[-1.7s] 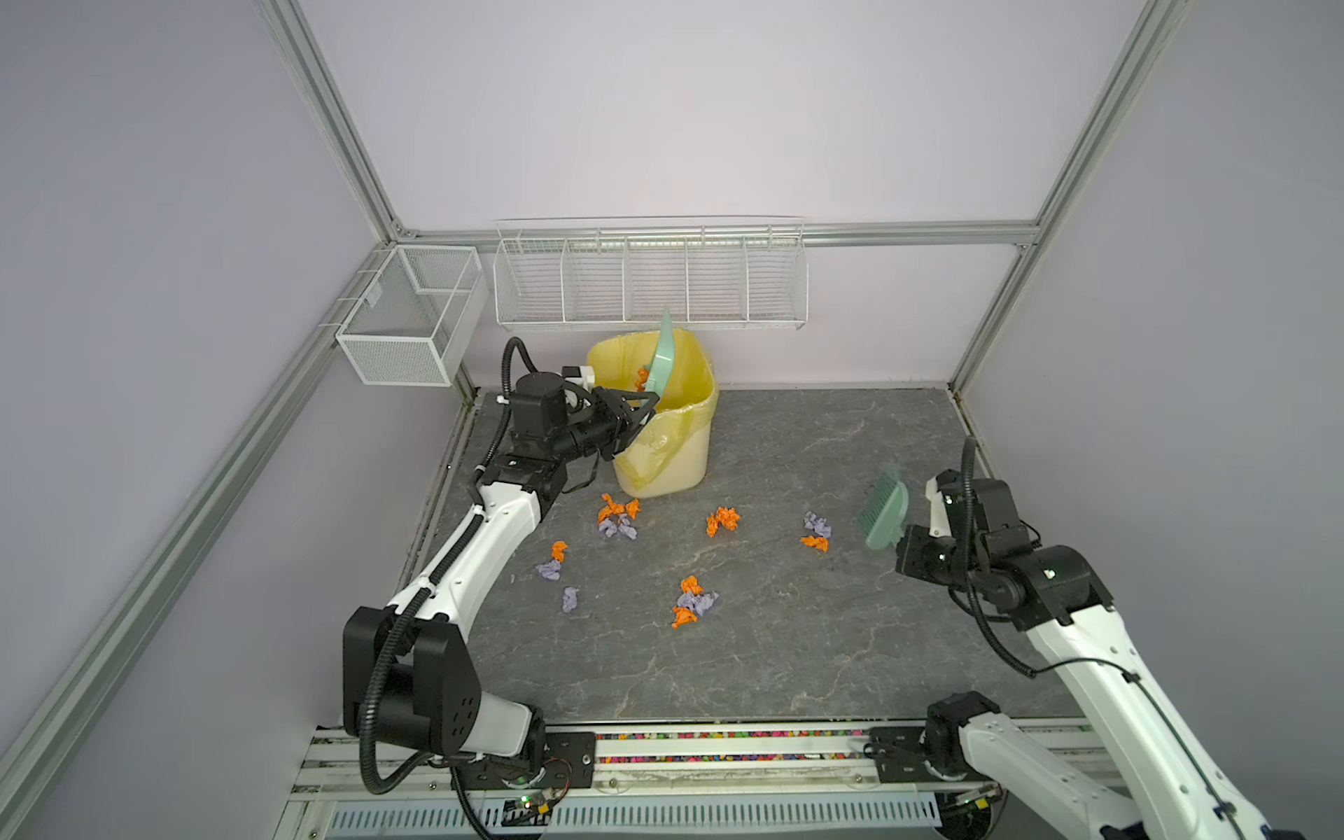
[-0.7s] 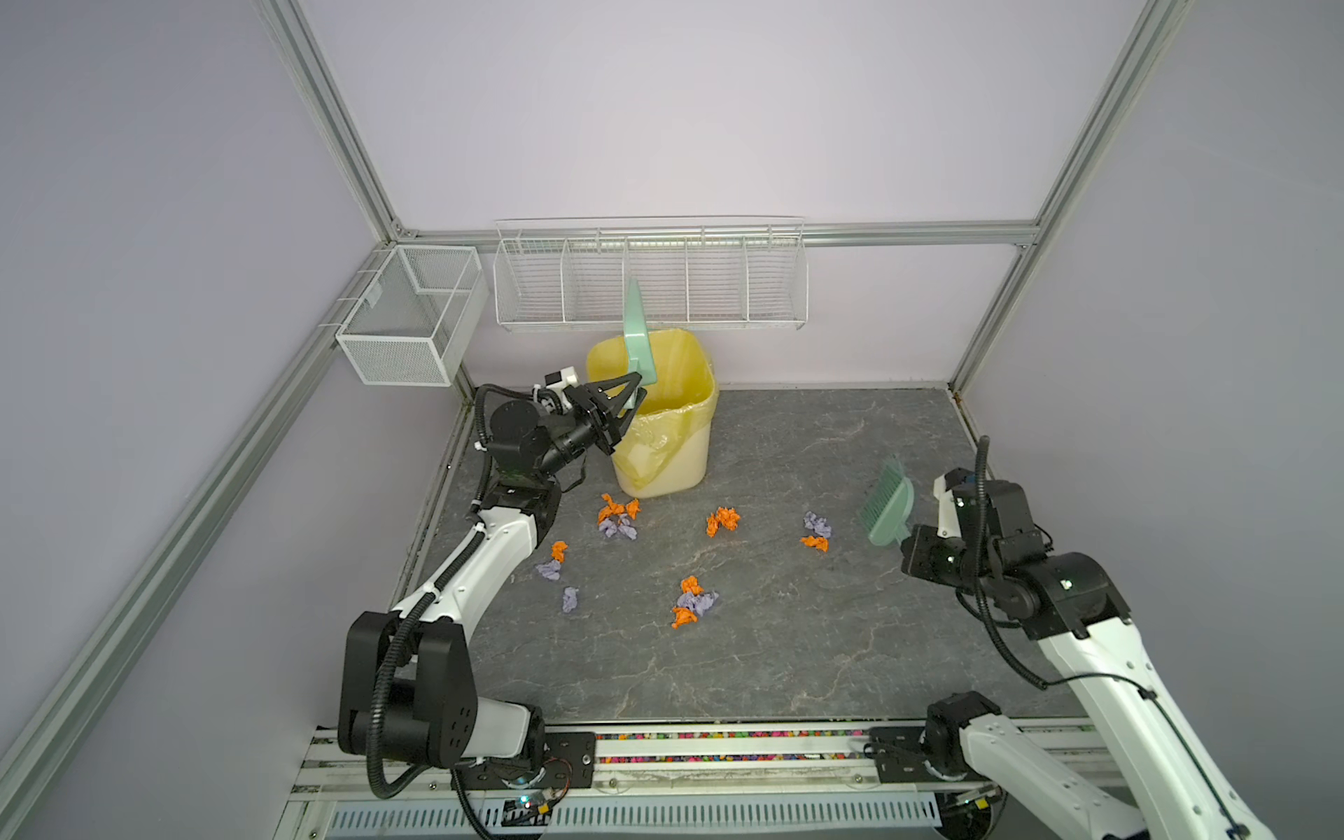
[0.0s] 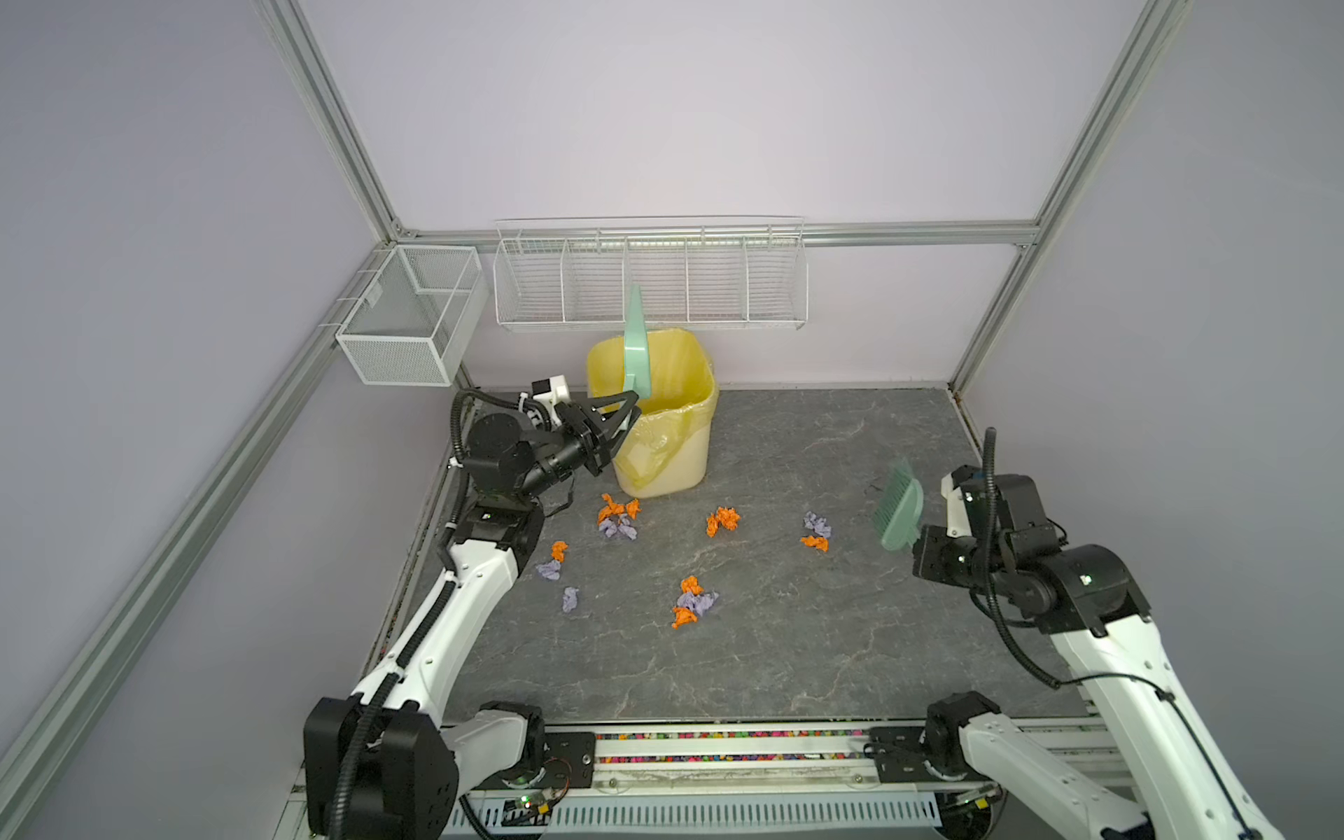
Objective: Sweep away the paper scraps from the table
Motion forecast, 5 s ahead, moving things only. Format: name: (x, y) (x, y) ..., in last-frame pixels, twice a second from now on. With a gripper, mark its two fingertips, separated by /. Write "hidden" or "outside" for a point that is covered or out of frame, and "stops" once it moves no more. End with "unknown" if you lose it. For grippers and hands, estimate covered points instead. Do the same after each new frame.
green dustpan: (636, 349) (667, 393) (697, 438) (739, 484) (766, 519) (786, 554) (791, 576) (791, 583) (791, 585) (796, 582) (798, 575)
green hand brush: (901, 510) (893, 506) (886, 501) (887, 490) (880, 479) (871, 470) (866, 467) (858, 472) (849, 481) (839, 492) (824, 509)
left gripper: (634, 393)/(638, 407) (657, 439)/(661, 451) (680, 484)/(684, 495) (708, 522)/(719, 534) (732, 548)/(743, 560) (754, 572)/(764, 583) (761, 589)/(772, 600) (762, 594)/(773, 605) (764, 596)/(774, 606) (769, 593)/(780, 604) (771, 588)/(782, 598)
right gripper: (914, 546)/(920, 535) (904, 535)/(909, 524) (894, 523)/(899, 513) (893, 512)/(898, 504) (882, 500)/(889, 492) (872, 491)/(879, 483) (864, 484)/(873, 478) (853, 485)/(862, 479) (840, 489)/(851, 483) (830, 499)/(841, 493) (825, 517)/(835, 511)

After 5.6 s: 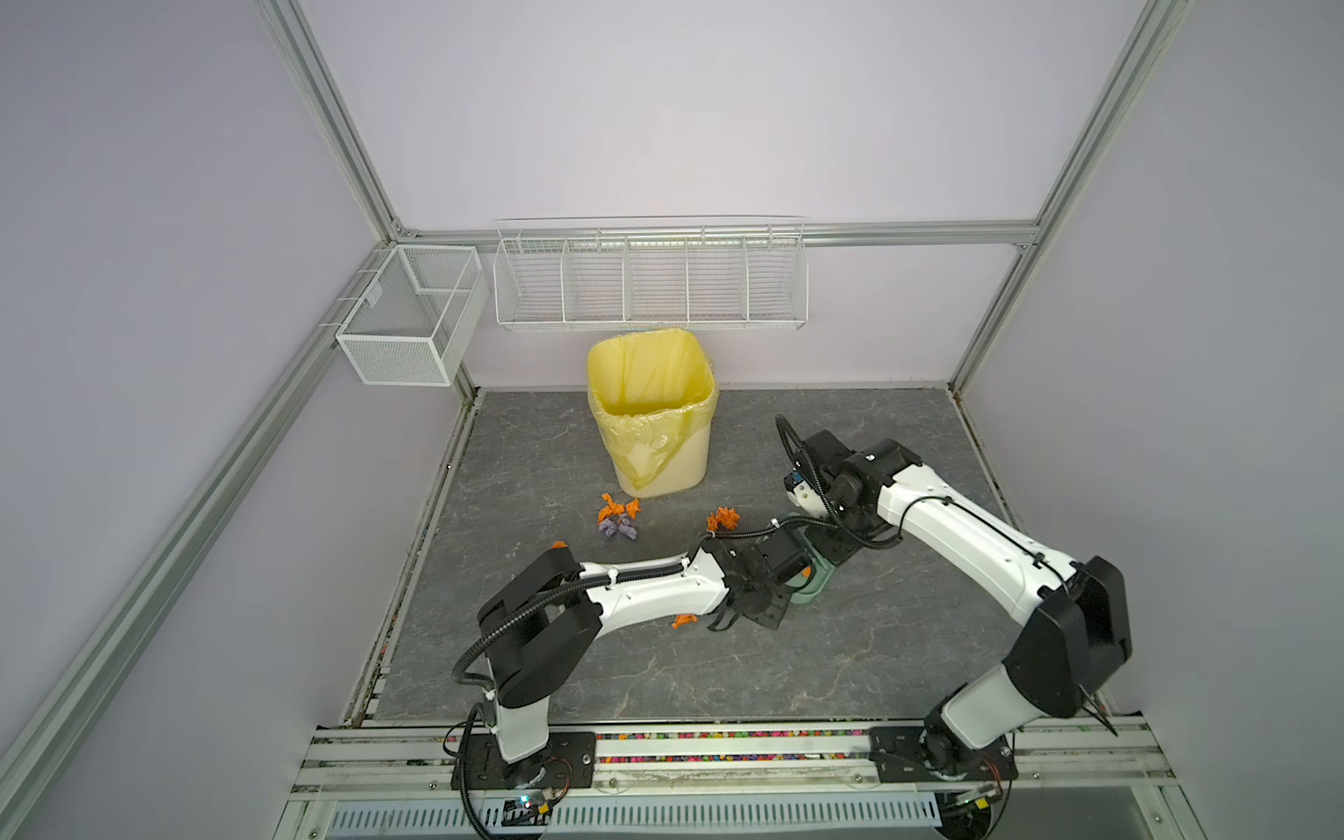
green dustpan: (800, 573) (800, 573) (802, 572) (801, 564) (800, 553) (800, 549) (799, 546) (799, 540) (801, 516) (792, 480) (771, 435)
green hand brush: (813, 542) (815, 555) (824, 551) (835, 554) (848, 538) (867, 516) (873, 521) (870, 531) (858, 537) stops
small orange paper scrap: (804, 573) (794, 584) (794, 584) (792, 580) hidden hidden hidden hidden (783, 533) (779, 499) (757, 454)
purple paper scrap: hidden hidden hidden hidden hidden hidden hidden hidden hidden (764, 475) (742, 435)
left gripper: (775, 586)/(785, 596) (775, 586)/(785, 596) (775, 586)/(785, 596) (774, 582)/(784, 592) (771, 575)/(782, 585) (769, 573)/(780, 584) (768, 571)/(778, 582) (767, 565)/(777, 576) (767, 544)/(778, 554) (757, 512)/(769, 521) (740, 470)/(752, 479)
right gripper: (821, 546)/(830, 538) (824, 558)/(833, 549) (841, 559)/(848, 549) (851, 566)/(857, 555) (869, 563)/(875, 552) (884, 549)/(888, 538) (885, 551)/(890, 541) (882, 559)/(888, 549) (874, 569)/(880, 559) stops

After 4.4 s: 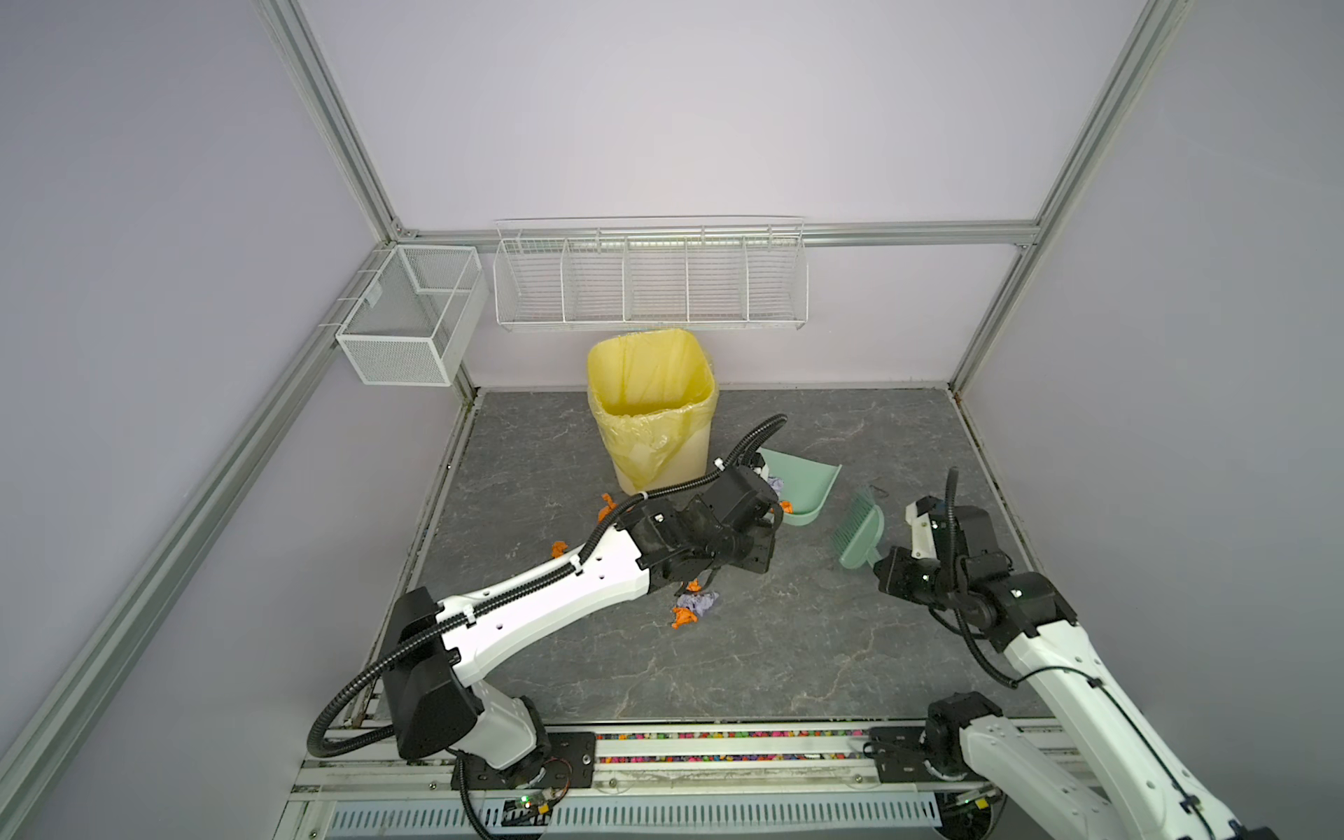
green dustpan: (796, 489) (775, 444) (754, 400) (717, 381) (676, 370) (662, 371) (655, 367) (646, 362) (637, 352) (631, 343) (633, 337)
small orange paper scrap: (783, 508) (761, 463) (739, 418) (701, 401) (659, 391) hidden hidden hidden hidden hidden hidden
purple paper scrap: (769, 483) (747, 443) (725, 403) (689, 389) (651, 382) (641, 386) (638, 378) (634, 374) hidden hidden hidden
left gripper: (760, 521)/(773, 529) (743, 479)/(756, 487) (726, 437)/(738, 445) (697, 418)/(706, 427) (666, 405)/(670, 416) (654, 405)/(653, 417) (647, 397)/(645, 411) (638, 392)/(638, 407) (633, 386)/(635, 401) (628, 379)/(633, 394) (627, 375)/(634, 390)

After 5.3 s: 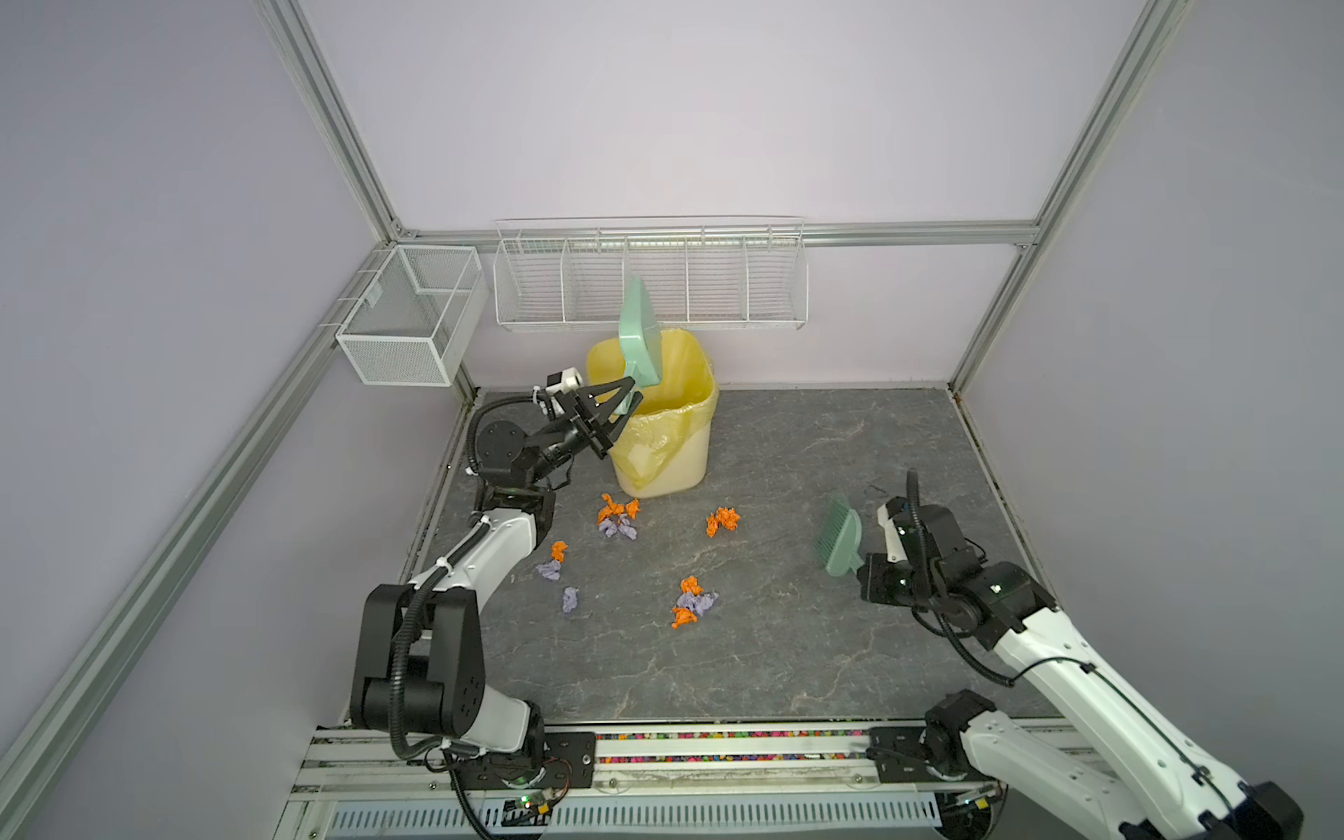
green dustpan: (638, 340) (662, 353) (675, 380) (683, 416) (686, 461) (673, 488) (659, 493) (662, 498) (665, 502) (701, 519) (731, 526)
green hand brush: (840, 540) (842, 535) (839, 525) (821, 515) (786, 508) (751, 501) (736, 501) (743, 508) (750, 514) (787, 526) (823, 537)
large orange paper scrap: (722, 521) (722, 521) (722, 521) (722, 521) (722, 521) (722, 521) (722, 521) hidden hidden hidden (821, 525)
left gripper: (632, 378)/(638, 393) (653, 397)/(655, 412) (660, 427)/(659, 440) (662, 463)/(663, 475) (659, 505)/(666, 516) (647, 531)/(659, 541) (635, 537)/(650, 545) (638, 540)/(652, 548) (640, 543)/(654, 551) (671, 555)/(685, 563) (699, 559)/(712, 569)
right gripper: (855, 575)/(861, 565) (857, 571)/(863, 561) (853, 562)/(859, 551) (835, 553)/(841, 542) (801, 544)/(808, 534) (767, 535)/(773, 525) (750, 531)/(756, 522) (755, 534)/(762, 524) (761, 537)/(767, 526) (797, 547)/(804, 537) (836, 562)/(842, 552)

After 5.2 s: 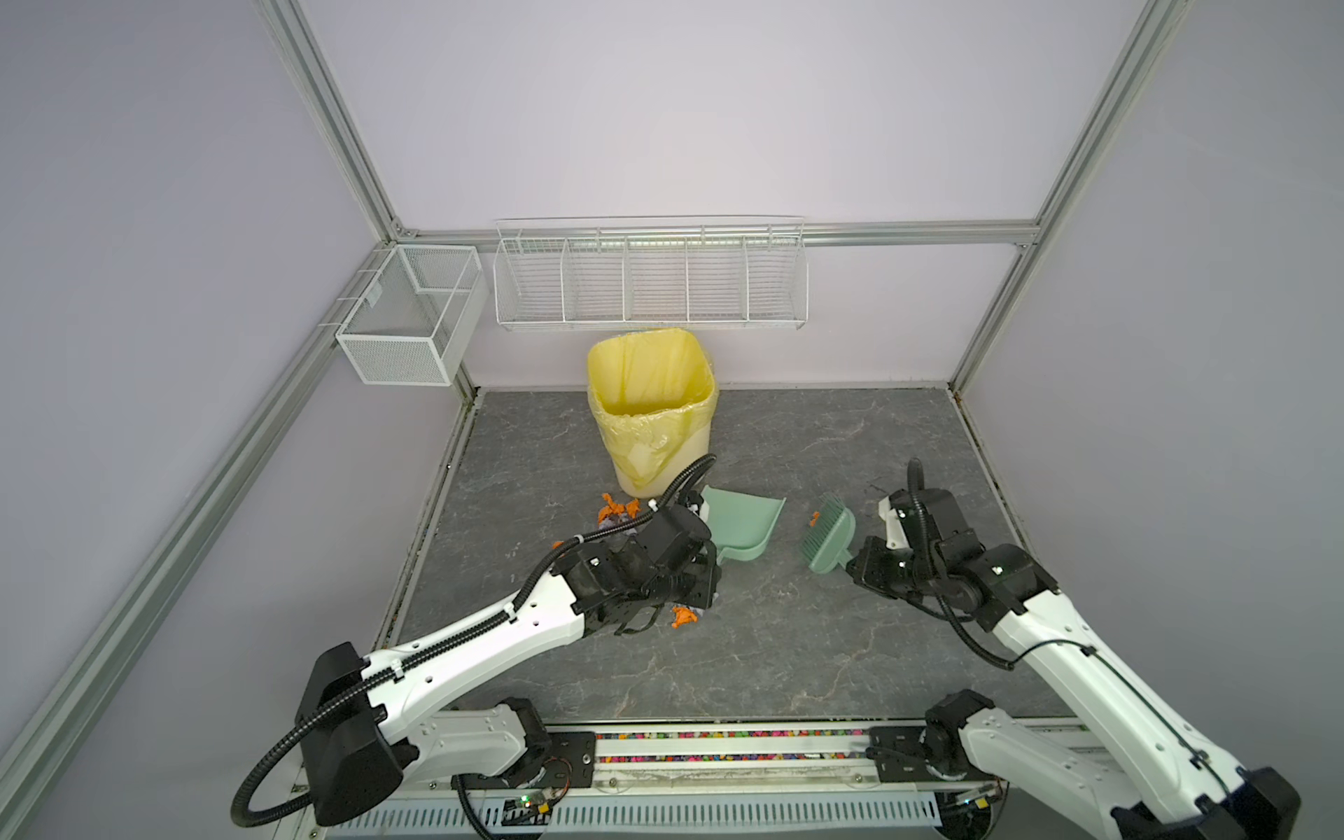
green dustpan: (737, 525) (755, 540) (772, 555) (784, 568) (793, 579) (801, 586) (808, 588) stops
green hand brush: (832, 540) (844, 528) (856, 517) (861, 505) (861, 494) (859, 493) (849, 501) (838, 518) (825, 539) (829, 550) (839, 534)
large orange paper scrap: (821, 525) (824, 529) (826, 534) (827, 536) (827, 537) (828, 538) (830, 542) (828, 546) (821, 552) hidden hidden
left gripper: (706, 559)/(718, 569) (724, 568)/(737, 579) (742, 578)/(755, 588) (755, 586)/(767, 597) (763, 593)/(774, 604) (772, 598)/(783, 609) (779, 598)/(790, 609) stops
right gripper: (846, 567)/(853, 556) (855, 554)/(860, 543) (864, 541)/(868, 530) (864, 527)/(870, 517) (859, 514)/(867, 505) (851, 501)/(861, 495) (841, 502)/(851, 496) (834, 518)/(844, 511) (832, 545)/(840, 536) (843, 558)/(850, 547) (859, 554)/(864, 544)

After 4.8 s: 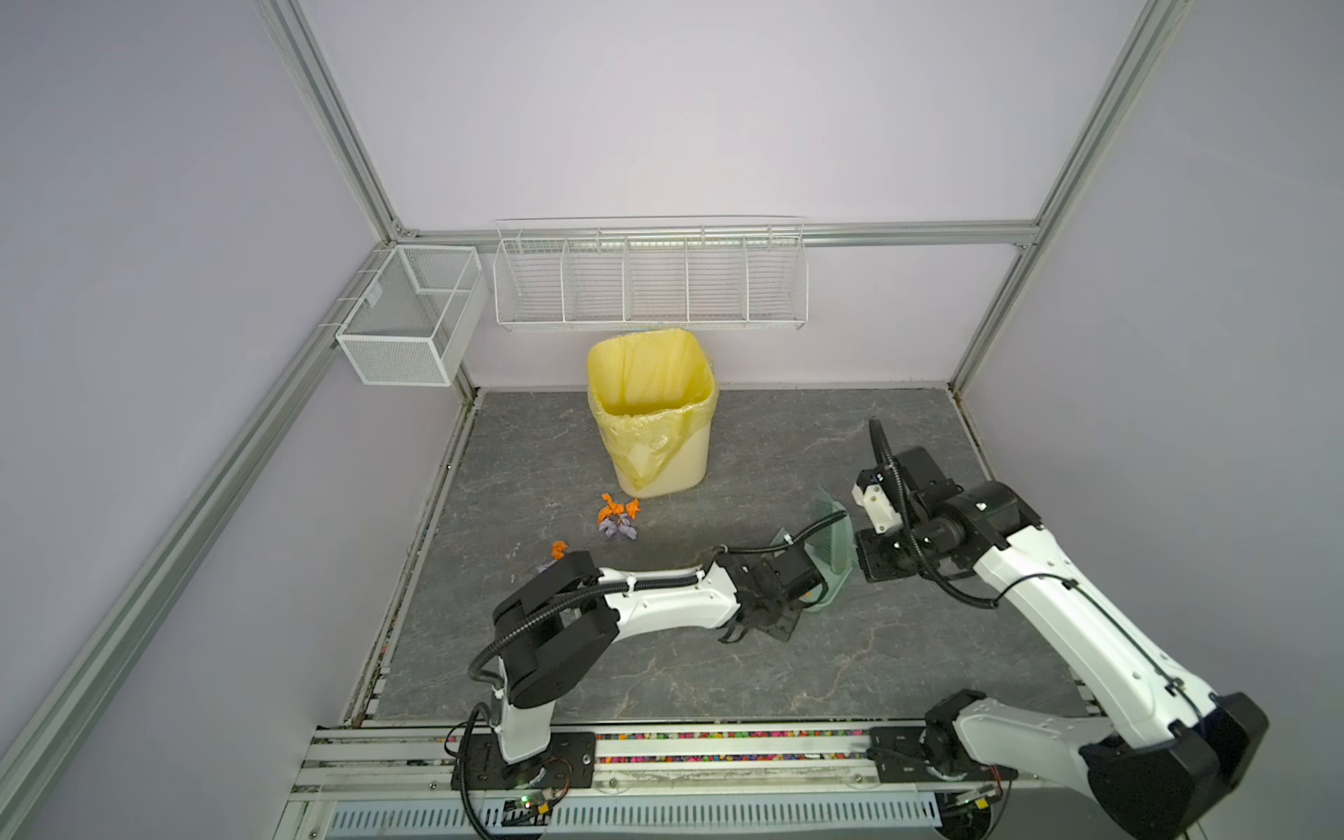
green dustpan: (815, 582) (811, 577) (809, 570) (809, 562) (809, 555) (804, 533) (792, 500) (775, 458) (756, 408) (708, 385) (687, 386)
green hand brush: (834, 542) (850, 519) (862, 512) (869, 510) (876, 509) (888, 508) stops
large orange paper scrap: hidden hidden hidden hidden hidden (785, 533) (776, 509) (760, 469) (742, 426) (692, 396) (668, 396)
left gripper: (787, 596)/(798, 607) (783, 594)/(794, 605) (778, 590)/(789, 600) (777, 585)/(787, 595) (775, 579)/(786, 590) (771, 564)/(783, 574) (759, 536)/(772, 545) (744, 497)/(756, 504) (727, 449)/(739, 456) (688, 427)/(701, 435) (672, 422)/(679, 433)
right gripper: (855, 556)/(861, 546) (867, 550)/(871, 540) (878, 548)/(882, 538) (882, 549)/(888, 539) (887, 550)/(893, 539) (894, 552)/(900, 541) stops

